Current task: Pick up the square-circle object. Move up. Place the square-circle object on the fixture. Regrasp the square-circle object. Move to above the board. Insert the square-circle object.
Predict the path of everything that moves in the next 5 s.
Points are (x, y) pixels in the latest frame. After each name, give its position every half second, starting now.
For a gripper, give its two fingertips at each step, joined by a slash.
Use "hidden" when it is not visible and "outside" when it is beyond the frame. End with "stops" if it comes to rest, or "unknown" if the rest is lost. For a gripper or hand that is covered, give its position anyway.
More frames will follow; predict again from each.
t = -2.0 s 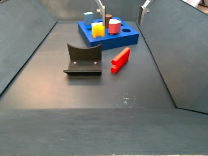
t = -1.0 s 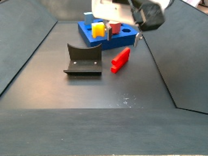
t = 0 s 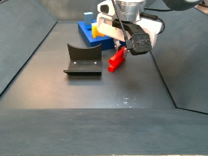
red square-circle object: (117, 59) (117, 58) (118, 58) (118, 49) (119, 35) (121, 20) (112, 4) (106, 1) (97, 16) (92, 20) (87, 25)
gripper: (117, 54)/(125, 57) (116, 53)/(125, 56) (117, 53)/(125, 56) (117, 44)/(126, 47) (118, 33)/(128, 36) (120, 17)/(130, 20) outside/(121, 1) outside (91, 11)/(104, 13) (79, 15)/(92, 16) (77, 14)/(89, 14)

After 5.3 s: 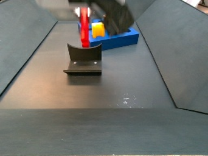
red square-circle object: (84, 27) (84, 41) (84, 53) stops
gripper: (78, 21)/(90, 21) (79, 43)/(90, 42) (78, 46)/(89, 46) (70, 44)/(94, 44) (67, 26)/(93, 27) (65, 9)/(93, 8) (68, 4)/(95, 3) (68, 6)/(95, 4) (68, 7)/(96, 5) (68, 6)/(97, 4) (68, 5)/(97, 3)

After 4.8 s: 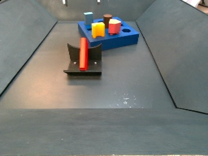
red square-circle object: (84, 54) (84, 54) (84, 54) (84, 54) (84, 54) (84, 54) (82, 51) (67, 34) (56, 17) (49, 6) hidden
gripper: (68, 5)/(97, 4) (68, 4)/(97, 2) (70, 13)/(98, 10) (73, 33)/(99, 31) (74, 48)/(98, 47) (74, 53)/(97, 51) (77, 50)/(88, 49) (63, 34)/(75, 33) (48, 12)/(62, 10) outside outside

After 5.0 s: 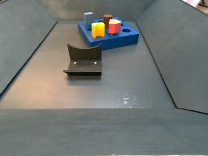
red square-circle object: hidden hidden hidden hidden hidden hidden hidden (113, 2) (115, 6) (116, 8) (115, 9)
gripper: outside outside outside outside outside outside outside outside (114, 1)/(118, 3) (115, 5)/(118, 7) (115, 5)/(118, 8)

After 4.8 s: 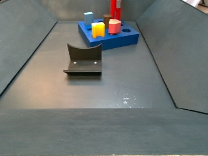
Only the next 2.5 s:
red square-circle object: (116, 9) (114, 9) (114, 11) (115, 13) (115, 17) (117, 19)
gripper: (115, 5)/(118, 8) (113, 6)/(117, 8) (114, 7)/(117, 9) (114, 9)/(118, 11) (114, 13)/(117, 16) (117, 16)/(119, 18)

